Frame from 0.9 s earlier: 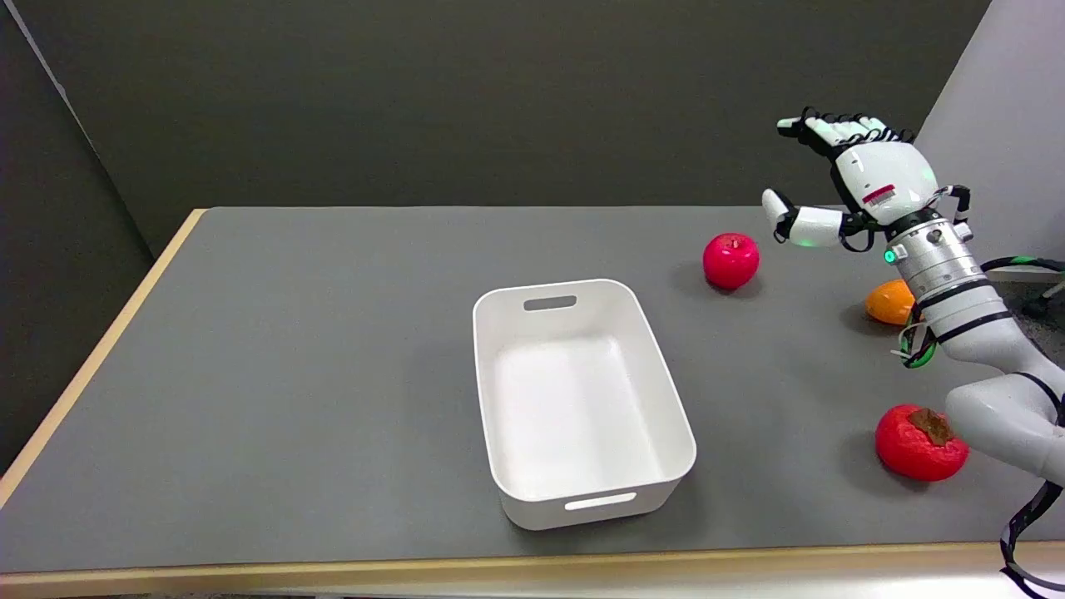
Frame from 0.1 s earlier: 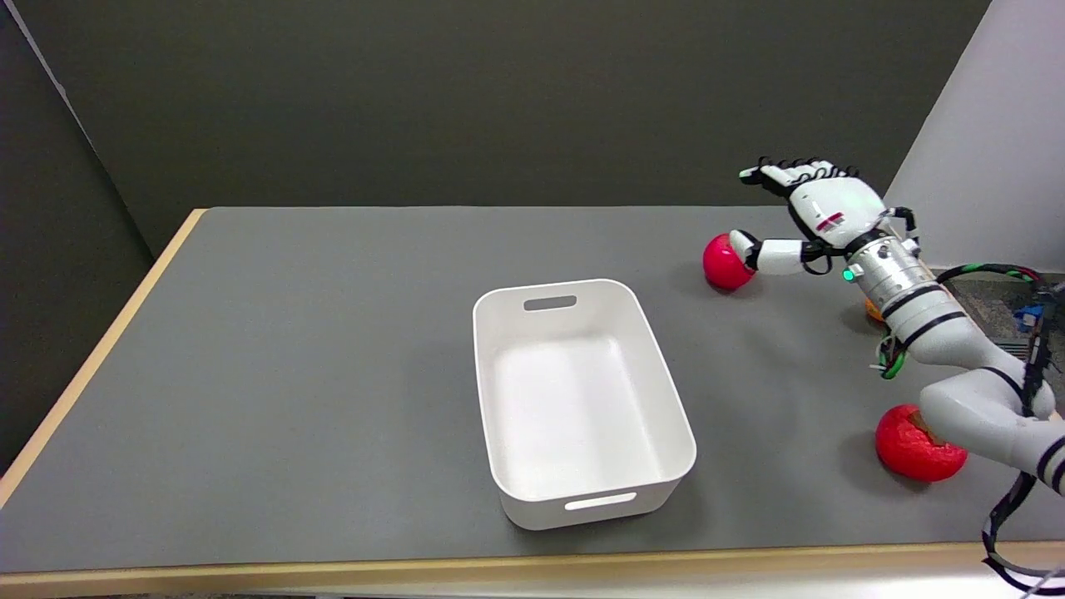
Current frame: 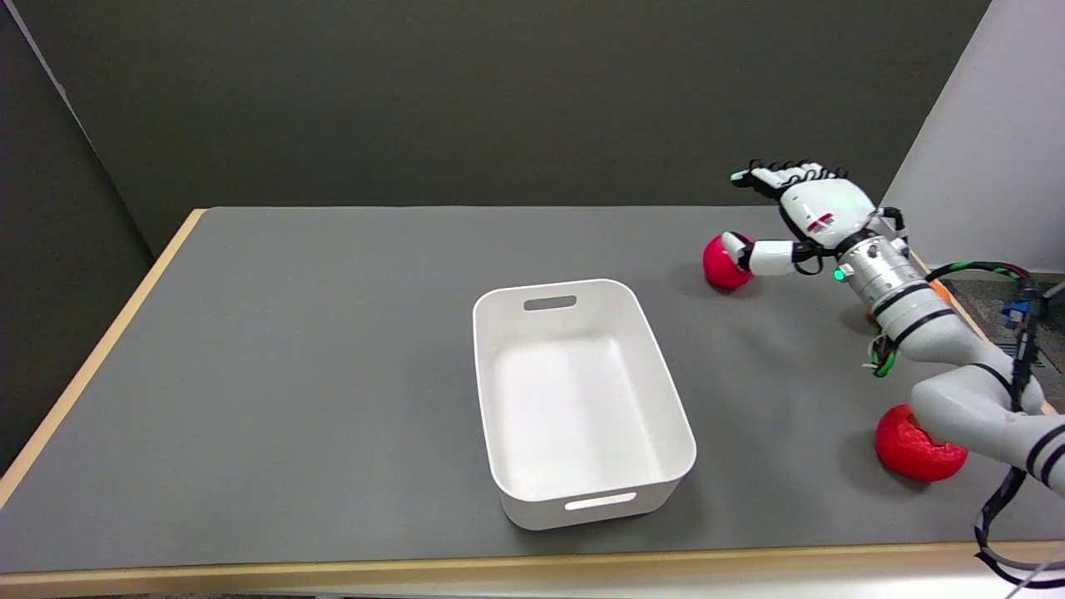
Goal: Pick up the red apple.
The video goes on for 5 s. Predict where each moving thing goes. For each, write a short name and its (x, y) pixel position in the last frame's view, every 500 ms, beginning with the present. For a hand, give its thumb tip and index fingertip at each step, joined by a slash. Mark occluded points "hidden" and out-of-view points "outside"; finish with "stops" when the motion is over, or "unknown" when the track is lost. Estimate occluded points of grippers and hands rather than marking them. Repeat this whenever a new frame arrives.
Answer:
red apple: (730, 261) (730, 261) (730, 261) (735, 280) (756, 306) (786, 333) (783, 339) (767, 343) stops
large red persimmon with brown top: (922, 443) (922, 443) (922, 443) (922, 443) (922, 443) (922, 443) (922, 443) (922, 443) (938, 453) (951, 462) (953, 464)
white robot hand: (726, 235)/(732, 176) (702, 250)/(709, 198) (696, 261)/(704, 216) (691, 271)/(696, 226) (692, 279)/(689, 236) (699, 274)/(695, 232) (709, 258)/(707, 212) (717, 255)/(718, 207) (758, 275)/(764, 225) (780, 297)/(789, 246) (763, 317)/(769, 262)

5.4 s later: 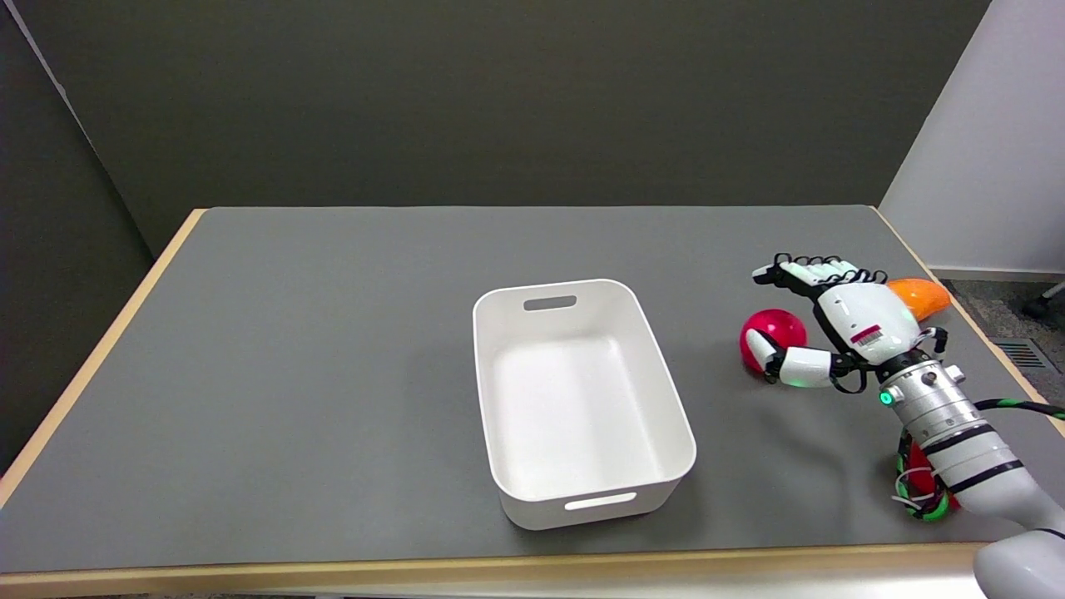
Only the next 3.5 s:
red apple: (772, 341) (772, 341) (772, 341) (772, 343) (775, 346) (771, 320) (761, 274) (751, 228)
white robot hand: (749, 333)/(752, 275) (743, 338)/(747, 283) (741, 345)/(741, 293) (742, 354)/(741, 304) (738, 363)/(746, 315) (726, 339)/(743, 290) (713, 293)/(732, 241) (701, 248)/(722, 191)

